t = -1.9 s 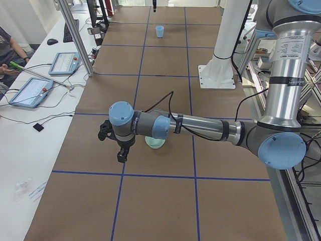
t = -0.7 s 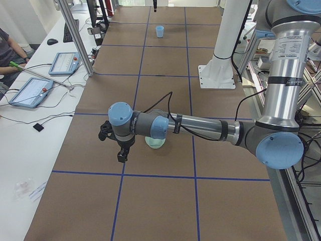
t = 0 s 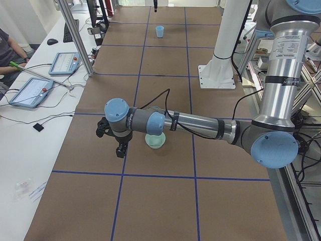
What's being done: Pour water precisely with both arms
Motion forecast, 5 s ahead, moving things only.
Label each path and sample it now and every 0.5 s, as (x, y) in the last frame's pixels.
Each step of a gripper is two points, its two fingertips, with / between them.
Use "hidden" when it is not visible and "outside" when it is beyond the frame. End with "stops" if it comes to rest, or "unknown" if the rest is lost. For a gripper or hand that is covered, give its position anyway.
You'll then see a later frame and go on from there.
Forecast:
light green bowl: (155, 141) (155, 141) (155, 141) (155, 141) hidden hidden hidden hidden hidden (160, 69) (160, 70)
robot's left gripper: (124, 155)/(130, 138) (128, 153)/(133, 137) (139, 151)/(144, 137) (147, 154)/(151, 141) (150, 153)/(152, 145) (152, 148)/(153, 147) (150, 127)/(150, 126) (146, 100)/(146, 100) (156, 80)/(156, 80) (161, 74)/(161, 74) (160, 74)/(160, 74)

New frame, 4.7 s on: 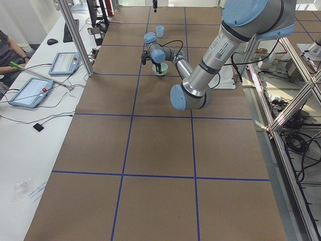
robot's left gripper: (161, 74)/(161, 73) (160, 74)/(160, 74) (161, 75)/(161, 75) (160, 76)/(160, 72) (160, 74)/(158, 66) (159, 72)/(157, 63) (157, 71)/(156, 62) stops
robot's right gripper: (156, 14)/(155, 10) (156, 14)/(155, 10) (156, 14)/(155, 10) (156, 15)/(155, 10) (157, 18)/(155, 14) (161, 20)/(158, 17) (163, 21)/(159, 19) (166, 26)/(162, 24) (168, 30)/(163, 27) stops

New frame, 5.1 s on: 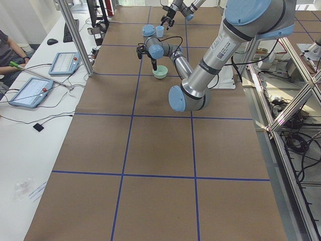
light blue cup: (160, 32) (160, 32) (160, 32) (160, 32) (160, 32) (160, 32) (160, 32) (159, 32) (159, 31) (155, 32) (154, 38)
robot's left gripper: (155, 71)/(154, 61) (155, 71)/(154, 61) (156, 71)/(154, 62) (156, 72)/(154, 62) (156, 72)/(154, 62) (155, 72)/(154, 62) (155, 72)/(154, 62) (155, 72)/(154, 63) (156, 71)/(154, 61) (153, 73)/(151, 63) (143, 80)/(142, 70)
robot's right gripper: (167, 31)/(162, 28) (166, 32)/(161, 29) (166, 33)/(160, 29) (165, 34)/(160, 30) (164, 35)/(159, 31) (164, 35)/(159, 31) (163, 35)/(158, 32) (163, 35)/(158, 32) (161, 35)/(157, 33) (158, 36)/(154, 34) (154, 40)/(150, 37)

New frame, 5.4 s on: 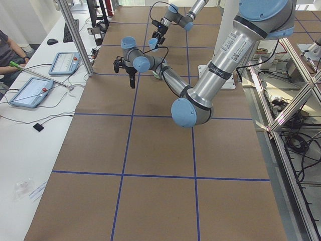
light blue cup: (153, 44) (160, 55) (163, 57) (163, 59) (163, 60) (163, 60) (162, 60) (161, 59) (161, 59) (159, 53) (156, 43)
robot's left gripper: (134, 88)/(134, 78) (126, 96)/(127, 86) (123, 100)/(125, 91) (123, 103)/(125, 93) (124, 105)/(126, 95) (125, 106)/(126, 96) (125, 107)/(127, 97) (125, 107)/(127, 98) (125, 107)/(127, 97) (125, 107)/(127, 97) (126, 103)/(128, 93)
robot's right gripper: (156, 48)/(152, 45) (163, 60)/(159, 56) (167, 63)/(162, 58) (169, 62)/(163, 57) (168, 63)/(162, 58) (168, 64)/(162, 59) (168, 62)/(161, 58) (167, 61)/(160, 57) (166, 62)/(160, 57) (166, 61)/(160, 56) (161, 51)/(157, 47)

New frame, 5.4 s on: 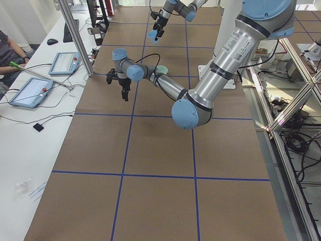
light blue cup: (153, 36) (154, 32) (155, 28) (156, 26) (158, 27) stops
robot's left gripper: (127, 101)/(129, 91) (127, 100)/(129, 91) (128, 100)/(130, 90) (128, 100)/(130, 90) (128, 100)/(130, 90) (128, 100)/(130, 90) (128, 99)/(130, 90) (128, 98)/(130, 89) (131, 95)/(132, 85) (147, 85)/(147, 76) (165, 80)/(164, 72)
robot's right gripper: (156, 42)/(153, 38) (154, 34)/(152, 31) (157, 30)/(154, 28) (160, 29)/(157, 27) (160, 30)/(158, 28) (161, 31)/(158, 28) (163, 31)/(159, 27) (167, 27)/(163, 24) (170, 21)/(166, 18) (158, 12)/(155, 10) (150, 10)/(148, 7)

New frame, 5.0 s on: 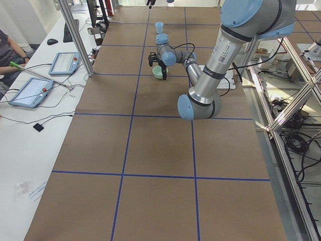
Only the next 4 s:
light green bowl: (160, 72) (160, 72) (160, 72) (159, 71) (159, 70) (158, 69) (152, 76) (147, 85) (150, 114)
robot's left gripper: (164, 80)/(163, 72) (168, 78)/(168, 69) (162, 77)/(161, 69) (161, 80)/(161, 73) (161, 76)/(161, 76) (158, 74)/(158, 73) (152, 72)/(152, 72) (147, 91)/(147, 91) (148, 120)/(148, 119)

